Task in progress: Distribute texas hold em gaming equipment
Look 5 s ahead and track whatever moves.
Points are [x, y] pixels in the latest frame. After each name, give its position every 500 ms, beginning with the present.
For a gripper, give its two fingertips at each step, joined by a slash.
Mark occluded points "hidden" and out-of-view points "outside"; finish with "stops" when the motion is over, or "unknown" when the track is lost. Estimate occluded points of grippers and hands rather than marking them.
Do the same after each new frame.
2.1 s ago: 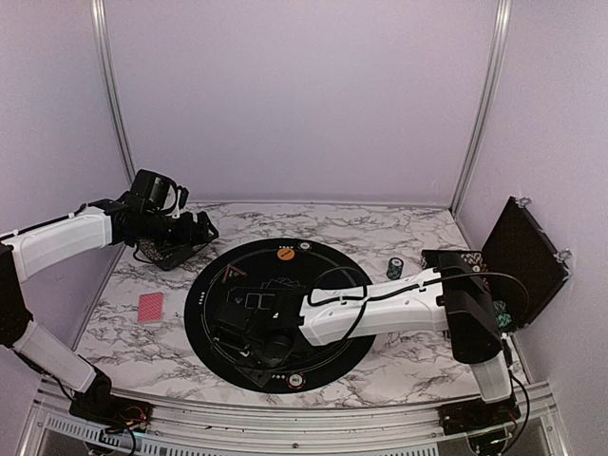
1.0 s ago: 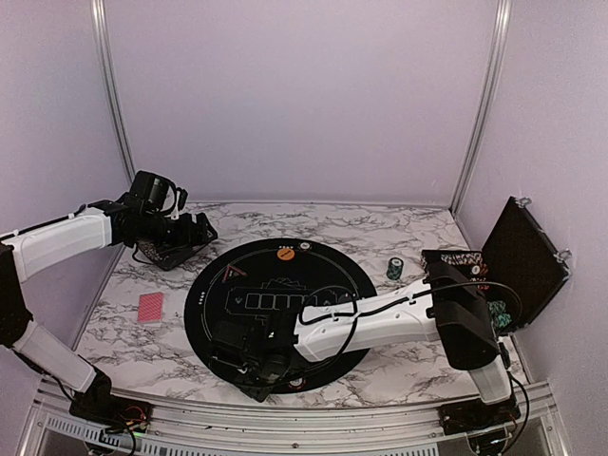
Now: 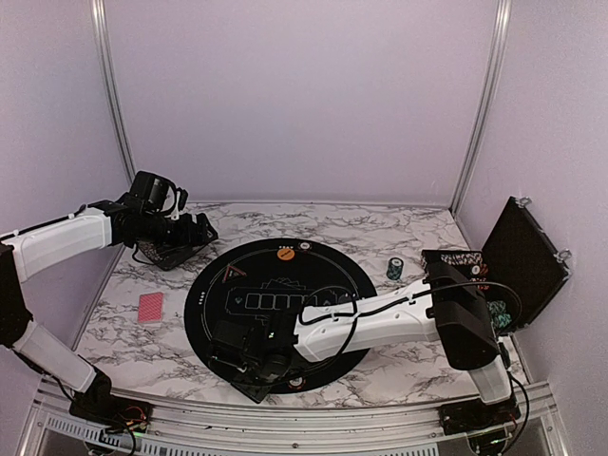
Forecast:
left gripper: [218, 237]/[208, 241] [216, 237]/[206, 240] [216, 224]/[206, 228] [223, 218]/[214, 221] [227, 216]/[219, 219] [229, 217]/[220, 220] stops
right gripper: [258, 403]/[263, 381] [257, 397]/[264, 375] [268, 351]/[276, 333] [340, 313]/[338, 298] [381, 293]/[376, 280] [392, 291]/[388, 277] [395, 296]/[391, 282] [396, 302]/[393, 288] stops

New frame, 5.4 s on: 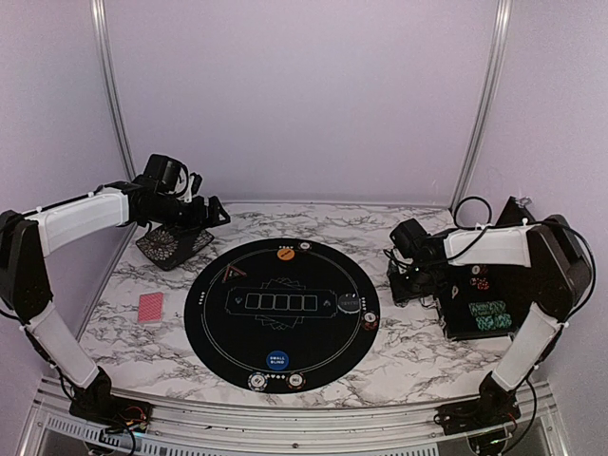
right gripper: [396, 304]/[394, 292] [396, 302]/[394, 290] [397, 298]/[395, 286] [390, 292]/[388, 281] [364, 278]/[360, 268] [335, 267]/[329, 258] [320, 263]/[313, 255] stops

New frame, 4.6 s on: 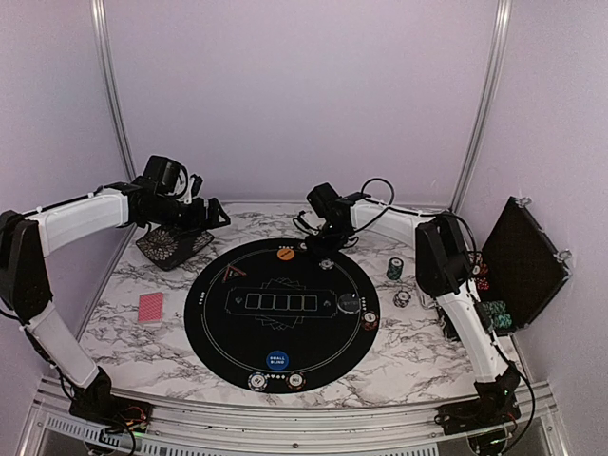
right gripper: [319, 260]/[313, 252] [319, 260]/[313, 252] [319, 260]/[313, 251] [322, 263]/[315, 253] [326, 266]/[318, 255] [329, 269]/[320, 257] [329, 269]/[320, 257] [329, 269]/[320, 257] [329, 266]/[321, 254] [324, 254]/[317, 244] [318, 246]/[312, 237]

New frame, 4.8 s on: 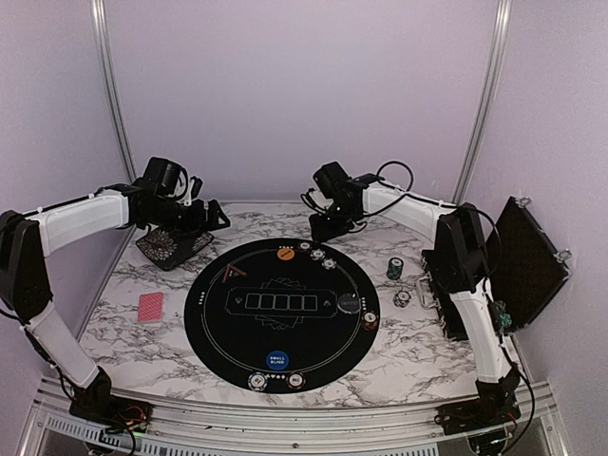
right gripper: [319, 243]/[313, 235] [317, 249]/[311, 240] [316, 253]/[309, 243] [315, 253]/[309, 244] [316, 256]/[309, 247] [318, 259]/[310, 249] [321, 261]/[313, 252] [323, 265]/[316, 255] [326, 269]/[318, 258] stops

